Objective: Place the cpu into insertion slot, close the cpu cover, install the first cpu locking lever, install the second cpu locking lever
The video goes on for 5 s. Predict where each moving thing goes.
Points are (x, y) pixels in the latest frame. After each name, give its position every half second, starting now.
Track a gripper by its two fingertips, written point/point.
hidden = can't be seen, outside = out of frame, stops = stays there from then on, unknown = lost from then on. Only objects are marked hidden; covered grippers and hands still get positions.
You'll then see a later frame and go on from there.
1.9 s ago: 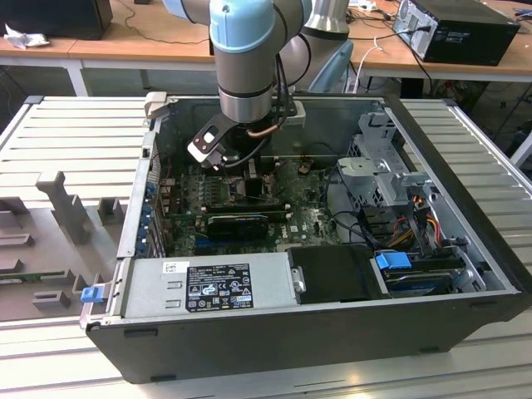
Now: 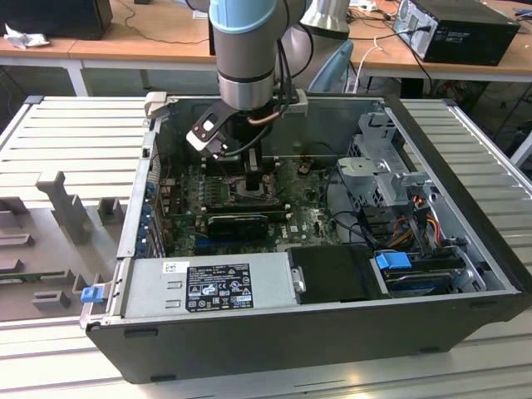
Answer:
gripper: (253, 201)/(251, 189) (253, 195)/(252, 194) (253, 193)/(253, 193) (253, 191)/(253, 191) (254, 191)/(254, 191) (260, 191)/(260, 191) (260, 189)/(260, 189) (263, 185)/(263, 184) (266, 181)/(266, 180) (270, 179)/(270, 178) (277, 178)/(277, 178)

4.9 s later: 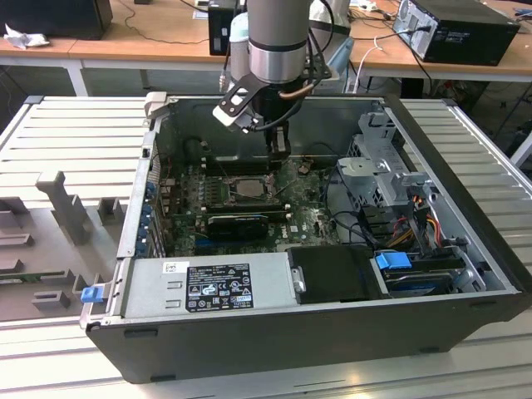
gripper: (276, 178)/(276, 178) (282, 178)/(282, 178) (290, 178)/(290, 177) (295, 177)/(295, 177) (305, 177)/(305, 177) (309, 177)/(308, 177) (306, 181)/(306, 181) (304, 181)/(304, 181) (303, 182)/(303, 181) stops

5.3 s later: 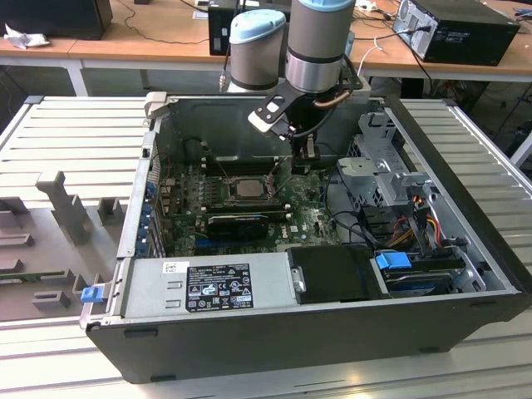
metal CPU socket cover: (279, 176) (278, 176) (276, 175) (275, 175) (273, 175) (272, 175) (271, 175) (270, 175) (266, 177) (262, 181) (257, 184)
gripper: (299, 182)/(299, 182) (298, 182)/(298, 182) (295, 182)/(295, 182) (292, 182)/(292, 182) (291, 182)/(291, 182) (289, 182)/(289, 182) (287, 183)/(287, 182) (283, 183)/(283, 183) (279, 183)/(279, 183) (277, 184)/(277, 184) (271, 188)/(271, 188)

